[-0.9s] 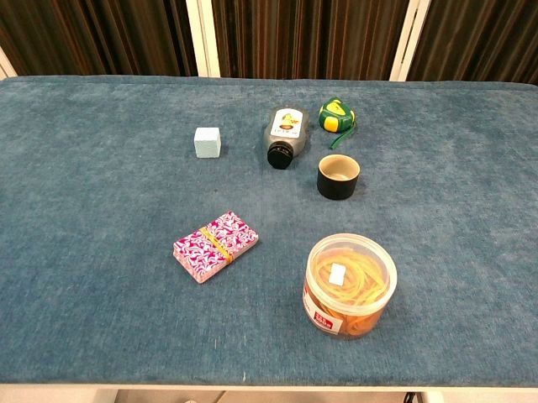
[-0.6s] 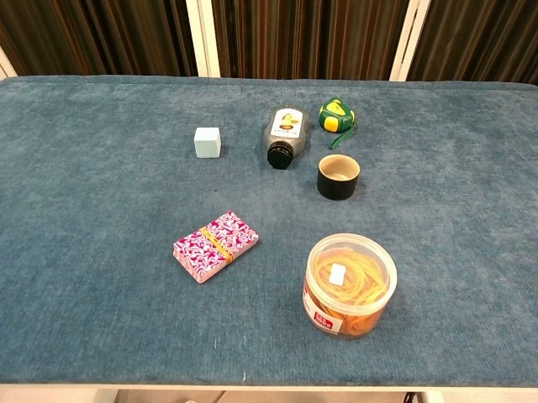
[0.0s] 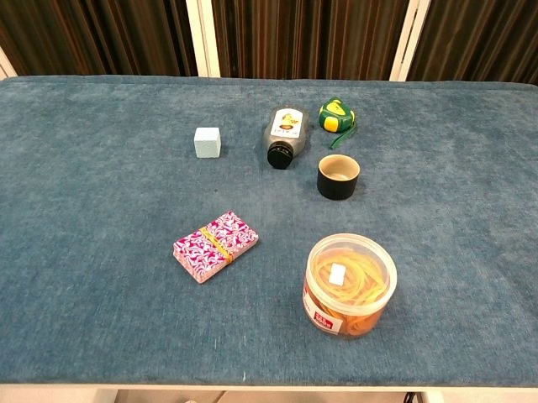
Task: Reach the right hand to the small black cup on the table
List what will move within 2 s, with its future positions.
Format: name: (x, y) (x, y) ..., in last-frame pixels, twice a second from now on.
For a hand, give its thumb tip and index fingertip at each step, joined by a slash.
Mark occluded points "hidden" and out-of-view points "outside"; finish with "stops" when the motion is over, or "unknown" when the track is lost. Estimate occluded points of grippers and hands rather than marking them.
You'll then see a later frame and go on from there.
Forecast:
right five-fingered robot hand: outside (499, 190)/(453, 99) (406, 195)/(364, 120) (347, 197)/(314, 144) (331, 191)/(310, 160)

